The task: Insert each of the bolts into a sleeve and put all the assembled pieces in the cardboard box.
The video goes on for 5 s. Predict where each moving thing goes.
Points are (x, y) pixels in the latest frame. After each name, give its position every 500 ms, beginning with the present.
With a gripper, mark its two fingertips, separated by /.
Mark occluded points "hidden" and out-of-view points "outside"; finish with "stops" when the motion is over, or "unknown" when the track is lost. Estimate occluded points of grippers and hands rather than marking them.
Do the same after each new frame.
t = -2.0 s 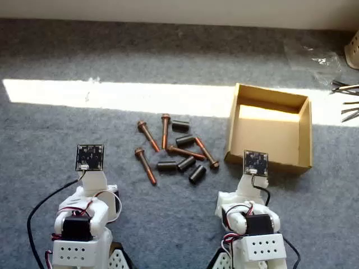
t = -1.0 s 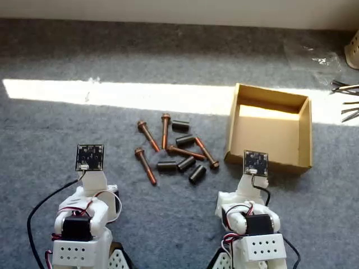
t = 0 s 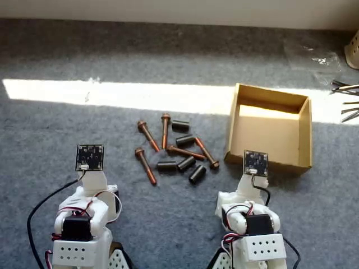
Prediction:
left gripper: (101, 189)/(105, 189) (101, 189)/(105, 189) (101, 189)/(105, 189) (101, 184)/(105, 184) (100, 172)/(104, 173) (100, 161)/(104, 161) (94, 149)/(99, 150) (91, 142)/(96, 143) (107, 151)/(111, 152) (100, 152)/(105, 153) (87, 150)/(91, 150)
right gripper: (237, 195)/(241, 196) (237, 195)/(241, 196) (237, 195)/(241, 196) (236, 194)/(240, 194) (234, 190)/(238, 190) (231, 187)/(236, 185) (238, 178)/(242, 176) (242, 164)/(247, 162) (219, 152)/(226, 147) (196, 141)/(204, 131) (183, 135)/(190, 120)

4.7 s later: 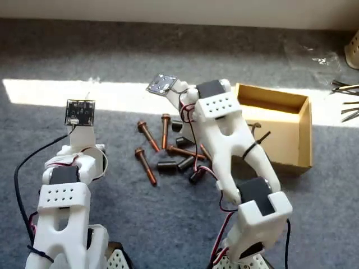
black cylindrical sleeve: (181, 126) hidden hidden hidden hidden hidden hidden hidden hidden (215, 141) (215, 148)
left gripper: (91, 150)/(96, 150) (84, 150)/(88, 150) (82, 151)/(87, 151) (82, 151)/(87, 151) (85, 149)/(89, 149) (87, 148)/(92, 148) (90, 146)/(95, 146) (101, 142)/(109, 142) (115, 137)/(125, 136) (129, 132)/(141, 131) (132, 133)/(146, 131)
right gripper: (187, 137)/(195, 124) (181, 134)/(186, 117) (180, 133)/(183, 116) (179, 132)/(182, 119) (181, 125)/(185, 115) (183, 118)/(189, 110) (184, 111)/(194, 104) (192, 120)/(202, 115) (201, 134)/(212, 129) (210, 147)/(222, 143) (209, 153)/(221, 150)

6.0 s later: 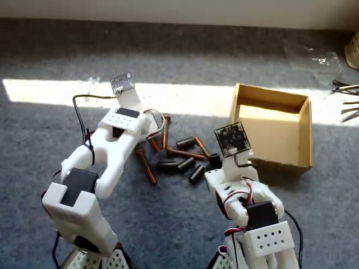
black cylindrical sleeve: (214, 161) (214, 161) (213, 160) (213, 160) (200, 160) (187, 161) (180, 154) (179, 152) (183, 142) (179, 144) (172, 150)
copper-colored bolt: (148, 136) (145, 137) (142, 138) (139, 138) (146, 128) (154, 118) (149, 114) (164, 124) (160, 119) (158, 119) (158, 123)
copper-colored bolt: (146, 166) (143, 167) (141, 168) (139, 170) (139, 170) (139, 170) (139, 170) hidden (139, 170) hidden hidden
left gripper: (139, 137)/(155, 131) (138, 135)/(151, 132) (137, 134)/(147, 133) (136, 133)/(142, 134) (143, 121)/(150, 123) (151, 109)/(157, 112) (144, 105)/(153, 108) (160, 115)/(170, 118) (155, 111)/(166, 114) (153, 111)/(164, 115) (153, 115)/(165, 118)
right gripper: (209, 165)/(220, 162) (208, 165)/(220, 161) (208, 164)/(219, 161) (207, 164)/(219, 160) (194, 164)/(206, 160) (180, 165)/(193, 160) (173, 158)/(186, 152) (172, 156)/(185, 150) (176, 144)/(189, 139) (172, 147)/(185, 140) (166, 153)/(178, 145)

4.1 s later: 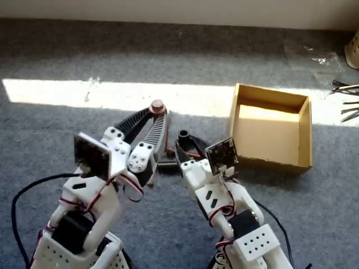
black cylindrical sleeve: (184, 139) (177, 145) (171, 151) (170, 153) (171, 153) hidden hidden (172, 153) hidden hidden hidden
copper-colored bolt: (158, 117) (158, 120) (158, 124) (161, 124) (163, 124) (167, 126) (168, 127) (166, 128) (170, 134) (174, 139) (177, 144)
left gripper: (153, 109)/(164, 112) (153, 112)/(164, 115) (153, 115)/(165, 119) (156, 115)/(168, 119) (158, 116)/(169, 119) (162, 117)/(174, 121) (162, 118)/(174, 121) (161, 119)/(172, 122) (163, 124)/(176, 127) (164, 126)/(181, 129) (165, 127)/(186, 132)
right gripper: (177, 141)/(190, 136) (171, 148)/(183, 141) (164, 154)/(176, 146) (164, 156)/(176, 147) (165, 156)/(177, 147) (166, 156)/(178, 148) (166, 156)/(178, 148) (166, 155)/(178, 147) (168, 154)/(179, 146) (170, 152)/(182, 145) (172, 151)/(185, 143)

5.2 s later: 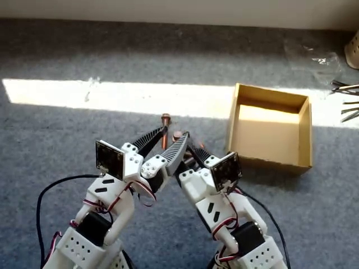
black cylindrical sleeve: hidden (192, 146) (211, 144) (224, 139) (235, 133) (246, 127) (244, 128) (241, 129) (237, 130) (237, 130) hidden
copper-colored bolt: (178, 146) (190, 145) (211, 144) (224, 140) (235, 137) (246, 133) (244, 134) (242, 135) (238, 135) (238, 135) hidden
left gripper: (165, 128)/(187, 133) (144, 115)/(158, 116) (124, 117)/(129, 117) (112, 121)/(115, 122) (102, 125)/(106, 125) (93, 129)/(96, 129) (93, 131)/(97, 130) stops
right gripper: (173, 150)/(186, 143) (182, 146)/(196, 140) (204, 143)/(218, 140) (218, 138)/(231, 136) (229, 132)/(241, 132) (241, 127)/(251, 127) (241, 125)/(256, 126) (241, 124)/(260, 125) (248, 115)/(269, 117) (221, 131)/(241, 128) (199, 153)/(217, 146)

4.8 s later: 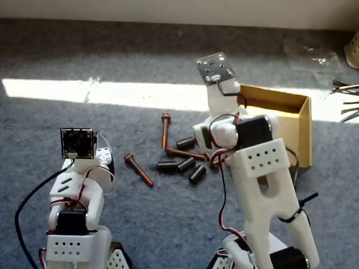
left gripper: (94, 132)/(98, 132) (88, 133)/(92, 132) (86, 133)/(90, 132) (77, 134)/(81, 133) (70, 135)/(74, 134) stops
right gripper: (206, 145)/(225, 140) (188, 165)/(204, 154) (180, 173)/(193, 158) (177, 173)/(188, 156) (172, 177)/(179, 158) (167, 177)/(171, 157) (167, 177)/(169, 157) (167, 176)/(167, 157) (167, 173)/(166, 159) (166, 170)/(167, 159) (164, 164)/(168, 154)

